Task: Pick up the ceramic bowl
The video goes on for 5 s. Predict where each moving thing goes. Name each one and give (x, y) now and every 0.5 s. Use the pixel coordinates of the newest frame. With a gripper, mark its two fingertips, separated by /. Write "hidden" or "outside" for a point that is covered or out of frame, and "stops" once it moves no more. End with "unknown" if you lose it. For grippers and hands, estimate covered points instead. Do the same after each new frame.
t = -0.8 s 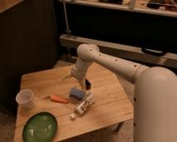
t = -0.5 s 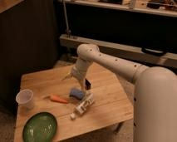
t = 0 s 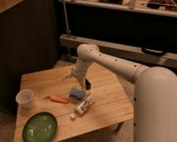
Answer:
robot's right gripper: (79, 90)/(62, 83) (79, 90)/(62, 83) (79, 90)/(62, 83) (75, 93)/(57, 88) (66, 101)/(48, 107) (66, 103)/(46, 113) (65, 106)/(46, 110) (66, 112)/(49, 116) (58, 116)/(46, 122) (60, 116)/(48, 123) (61, 118)/(49, 125)

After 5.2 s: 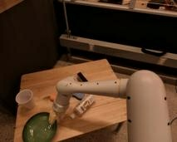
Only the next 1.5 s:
green ceramic bowl: (40, 129) (38, 130) (33, 127) (29, 125)
robot's right gripper: (60, 120)/(48, 126) (53, 124)/(46, 128) (48, 124)/(47, 124) (44, 117)/(43, 117)

